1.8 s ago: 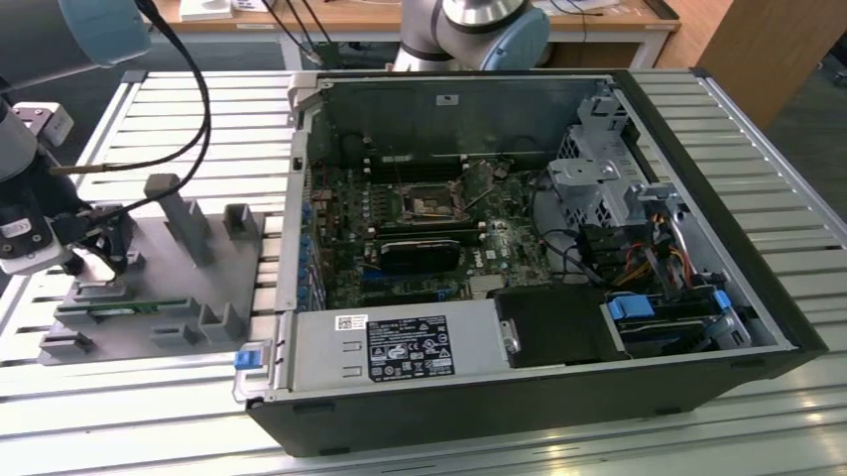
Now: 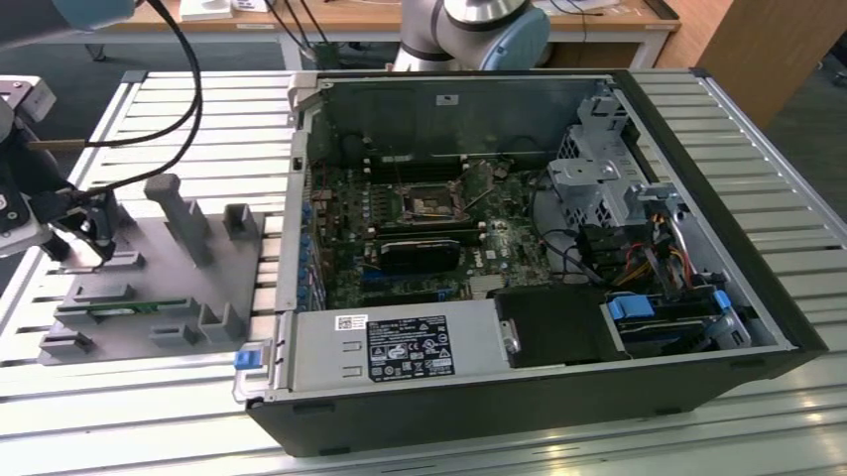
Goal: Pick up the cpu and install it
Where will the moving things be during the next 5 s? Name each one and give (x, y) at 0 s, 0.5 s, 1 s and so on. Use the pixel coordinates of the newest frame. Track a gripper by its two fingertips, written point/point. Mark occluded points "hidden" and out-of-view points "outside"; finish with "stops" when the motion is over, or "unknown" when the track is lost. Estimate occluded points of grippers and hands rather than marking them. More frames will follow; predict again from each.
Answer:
square silver CPU: (79, 258) (79, 257) (79, 256) (77, 254) (76, 251) (74, 248) (72, 246) (70, 245) stops
gripper: (110, 267)/(69, 268) (109, 266)/(68, 266) (108, 264)/(67, 265) (107, 263)/(66, 264) (105, 261)/(64, 262) (103, 259)/(62, 260) (102, 257)/(60, 258) stops

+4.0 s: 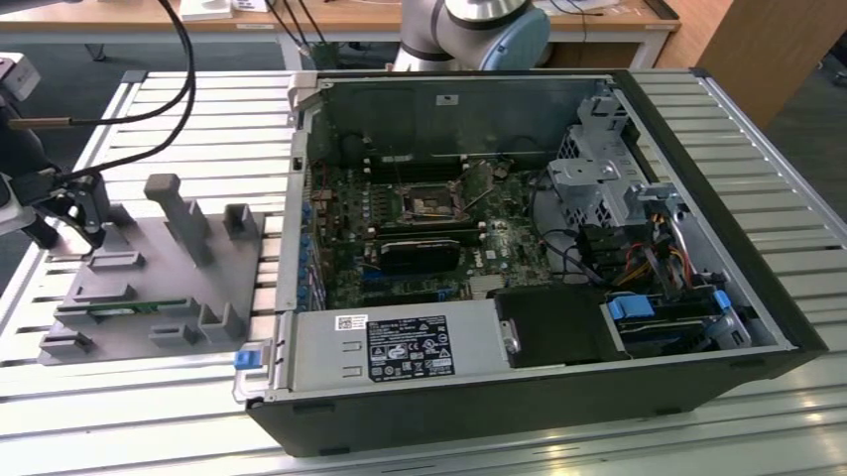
square silver CPU: (69, 243) (68, 242) (67, 241) (66, 239) (63, 236) (59, 232) (56, 229) (50, 224) (45, 220) (38, 213) (30, 205)
gripper: (100, 255)/(58, 256) (99, 254)/(57, 255) (98, 254)/(56, 254) (97, 252)/(54, 253) (94, 249)/(51, 250) (90, 245)/(47, 246) (86, 241)/(42, 242) (82, 236)/(37, 237) (78, 232)/(32, 232) (73, 226)/(26, 226) (66, 218)/(18, 219)

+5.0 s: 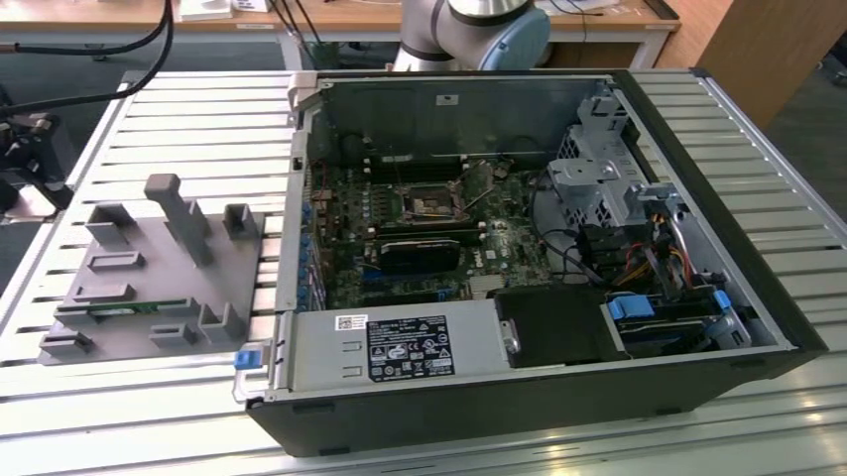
square silver CPU: (30, 205) (23, 198) (15, 190) (8, 181) (2, 171) (0, 164) (0, 159) hidden hidden hidden hidden
gripper: (66, 218)/(18, 219) (59, 211)/(10, 212) (52, 204)/(2, 204) (45, 196)/outside (37, 188)/outside (29, 179)/outside (20, 169)/outside (10, 159)/outside (2, 150)/outside (3, 147)/outside (18, 146)/outside

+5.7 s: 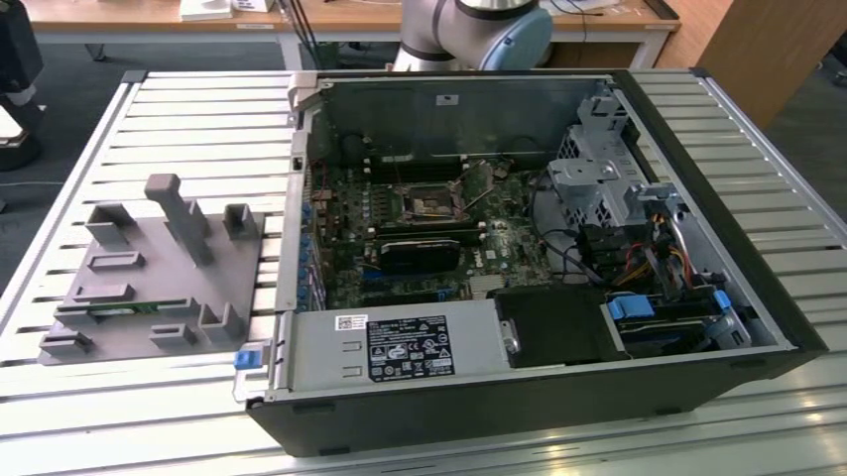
square silver CPU: (3, 127) (20, 127) (35, 126) (49, 126) (66, 125) (84, 124) (99, 124) (114, 123) (129, 123) (142, 123) (154, 122)
gripper: (42, 145)/outside (64, 144)/(8, 144) (79, 144)/(23, 143) (93, 143)/(37, 143) (106, 143)/(51, 142) (123, 142)/(68, 142) (141, 141)/(87, 141) (156, 140)/(103, 140) (168, 140)/(115, 139) (179, 139)/(126, 139) (189, 138)/(136, 138)

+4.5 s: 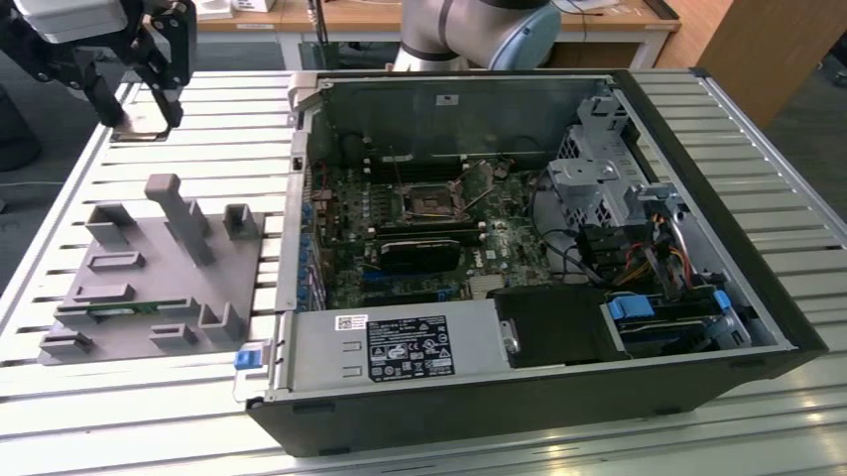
square silver CPU: (142, 123) (154, 122) (166, 122) (178, 121) (190, 121) (202, 120) (213, 120) (226, 119) (242, 116) (257, 115) (271, 112)
gripper: (179, 139)/(126, 139) (189, 138)/(136, 138) (200, 138)/(148, 137) (211, 137)/(159, 137) (223, 137)/(172, 136) (235, 136)/(184, 136) (246, 135)/(195, 135) (262, 134)/(211, 133) (275, 132)/(226, 132) (287, 130)/(238, 129) (299, 128)/(250, 127)

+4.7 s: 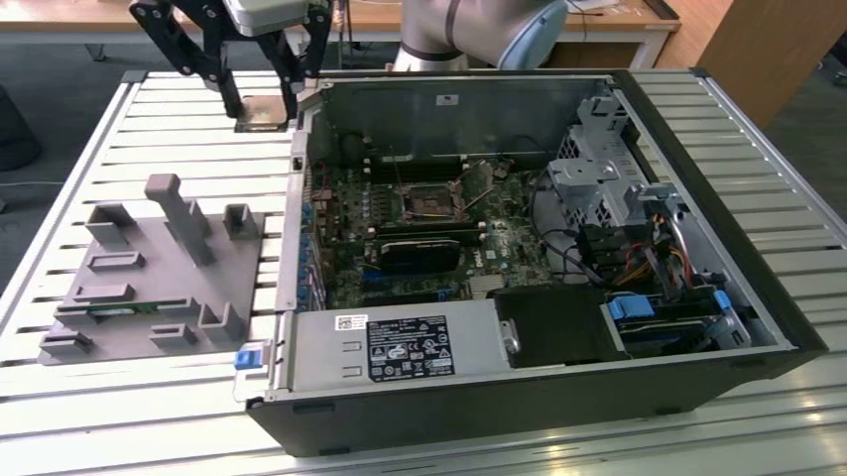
square silver CPU: (263, 114) (276, 111) (289, 108) (302, 106) (318, 104) (334, 101) (349, 98) (363, 95) (378, 91) (395, 90) (412, 89)
gripper: (292, 129)/(243, 129) (304, 127)/(256, 126) (317, 124)/(269, 124) (329, 122)/(282, 121) (344, 118)/(297, 117) (361, 114)/(315, 114) (375, 112)/(329, 112) (387, 109)/(342, 108) (401, 104)/(357, 103) (413, 103)/(370, 102) (429, 103)/(386, 102)

